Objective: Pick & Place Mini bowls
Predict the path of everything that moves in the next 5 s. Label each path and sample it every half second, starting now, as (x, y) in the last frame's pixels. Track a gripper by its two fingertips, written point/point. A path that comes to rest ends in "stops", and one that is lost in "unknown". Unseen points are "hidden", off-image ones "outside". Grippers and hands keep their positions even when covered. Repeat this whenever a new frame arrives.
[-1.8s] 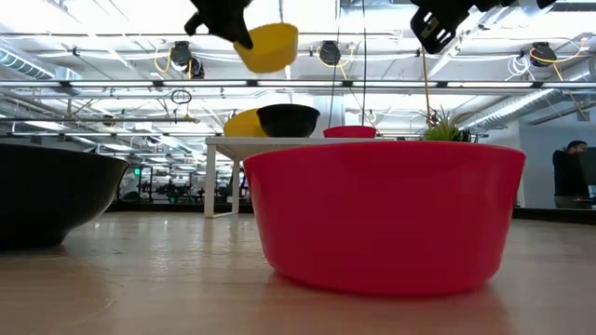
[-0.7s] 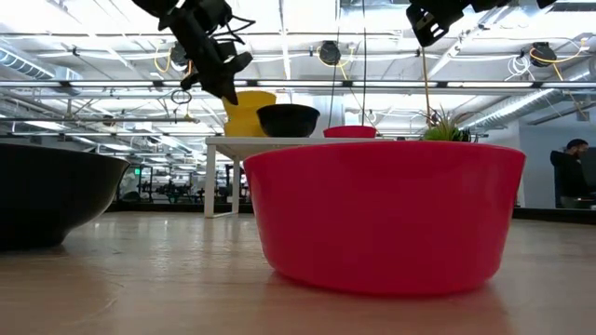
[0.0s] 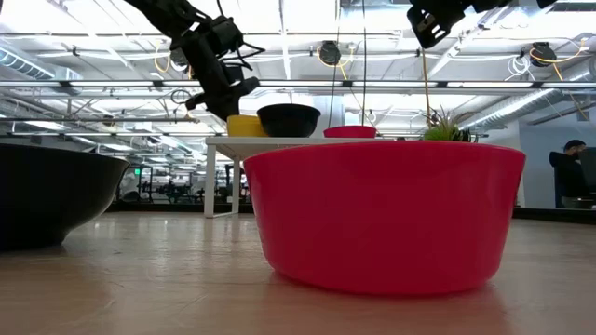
black bowl: (28, 195) (28, 195) (28, 195) (28, 195) (28, 195) (32, 194) (99, 169) (183, 131) (266, 92) (290, 101) (294, 111)
robot's left gripper: (241, 128)/(242, 128) (238, 111)/(246, 108) (218, 102)/(225, 90) (125, 114)/(131, 107) (46, 187)/(53, 173) (45, 192)/(46, 189) (118, 158)/(118, 158) (262, 48)/(262, 46) (268, 66)/(269, 66) (285, 103)/(286, 102) (279, 108)/(280, 107)
robot's right gripper: outside outside outside/(423, 5) outside/(423, 4) outside/(423, 4) outside/(423, 4) outside/(422, 3) outside/(423, 4) outside/(423, 4) outside/(425, 8) (446, 1)/(428, 15)

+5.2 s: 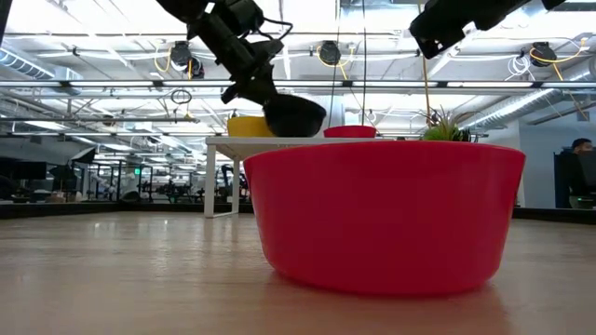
red mini bowl: hidden hidden hidden hidden hidden hidden (427, 97) (359, 78) (352, 95) (351, 113) (350, 115)
robot's left gripper: (278, 109)/(282, 105) (275, 74)/(283, 60) (277, 41)/(281, 20) (278, 35)/(283, 14) (278, 37)/(283, 17) (271, 44)/(277, 24) (254, 45)/(260, 28) (232, 22)/(236, 5) (226, 23)/(231, 7) (226, 23)/(230, 7) (225, 17)/outside
robot's right gripper: (434, 11)/(419, 24) (431, 36)/(420, 46) (533, 85)/(514, 98) outside outside outside (429, 87)/(429, 87) (374, 71)/(374, 71) (363, 102)/(363, 102) (370, 108)/(370, 108) (367, 107)/(367, 107)

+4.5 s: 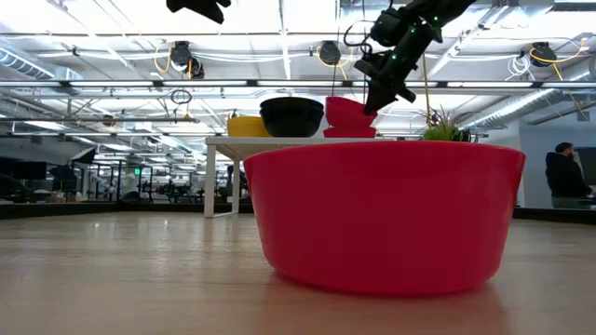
black bowl: hidden hidden hidden hidden hidden hidden hidden hidden hidden (54, 193) (175, 121)
robot's left gripper: (226, 23)/(230, 7) (225, 17)/outside (223, 11)/outside (222, 11)/outside (174, 36)/(178, 16) outside outside outside outside (11, 191)/(10, 191) (175, 126)/(175, 125)
robot's right gripper: (370, 108)/(370, 108) (367, 107)/(367, 107) (366, 112)/(366, 112) (364, 110)/(367, 111) (368, 63)/(374, 69) (369, 29)/(371, 37) (365, 48)/(367, 55) (365, 49)/(367, 57) (366, 50)/(368, 57) (364, 42)/(364, 49) (364, 34)/(363, 43)

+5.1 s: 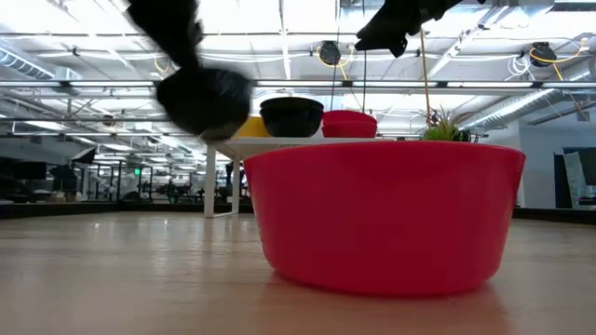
black bowl: (205, 103) (240, 101) (275, 99) (289, 99) (290, 102) (291, 103) hidden hidden (291, 103) stops
yellow mini bowl: hidden hidden hidden hidden hidden hidden hidden hidden (315, 147) (281, 79) (254, 67)
robot's left gripper: (205, 93)/(204, 92) (287, 37)/(287, 37) (294, 75)/(294, 75) (299, 89)/(300, 90) (297, 75)/(303, 75) (312, 55)/(306, 41) (350, 133)/(341, 133) (364, 190)/(355, 192) (334, 197)/(333, 197) (280, 50)/(280, 50) (261, 66)/(262, 66)
robot's right gripper: (365, 36)/(364, 44) (389, 43)/(387, 51) (402, 30)/(399, 39) (401, 58)/(398, 66) (405, 71)/(402, 78) (424, 39)/(414, 52) (438, 24)/(426, 39) (443, 23)/(430, 38) (445, 26)/(432, 41) (433, 23)/(419, 37) (429, 37)/(415, 51)

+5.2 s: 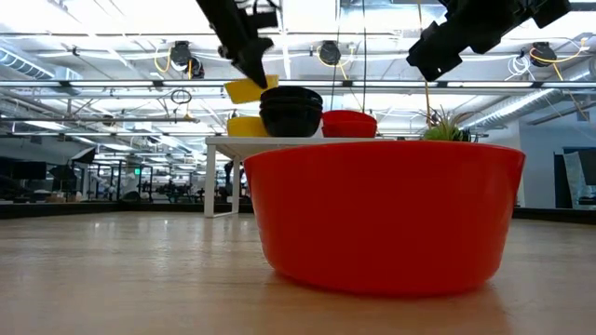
yellow mini bowl: (251, 89) (251, 113) (249, 119) (249, 122) stops
red mini bowl: (384, 216) (384, 216) (384, 216) (384, 216) (384, 216) (384, 216) (372, 210) (363, 200) (376, 122) (376, 40) (356, 80)
robot's left gripper: (267, 87)/(267, 87) (268, 110)/(269, 110) (265, 113)/(268, 114) (271, 73)/(280, 71) (280, 27)/(285, 11) (274, 0)/outside outside outside outside outside (244, 14)/(246, 2)
robot's right gripper: (430, 39)/(416, 52) (430, 39)/(416, 53) (431, 40)/(416, 53) (445, 27)/(427, 43) (513, 5)/(473, 31) (557, 37)/(491, 58) (548, 110)/(475, 124) (475, 182)/(450, 179) (442, 74)/(441, 74) (383, 33)/(383, 33) (351, 77)/(351, 77)

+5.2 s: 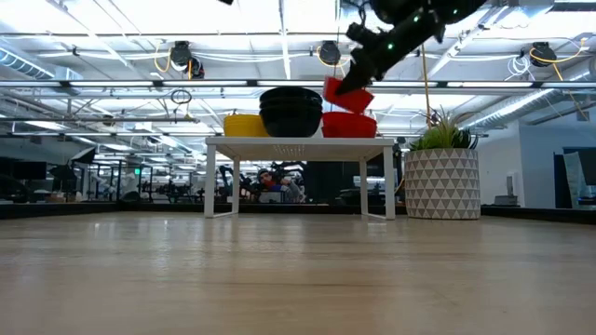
red mini bowl: (348, 96) (346, 100) (352, 105) (350, 118) (350, 126) stops
robot's left gripper: (235, 6)/outside outside outside outside outside outside (132, 27)/(133, 14) (127, 68)/(132, 55) (145, 47)/(148, 31) (149, 62)/(148, 44) (145, 107)/(146, 91)
robot's right gripper: (344, 88)/(344, 88) (342, 92)/(342, 92) (349, 96)/(349, 96) (349, 100)/(350, 100) (351, 51)/(354, 52) (402, 17)/(402, 23) (424, 43)/(423, 50) (433, 57)/(429, 67) (436, 65)/(432, 75) (436, 86)/(432, 95) (435, 117)/(437, 122)

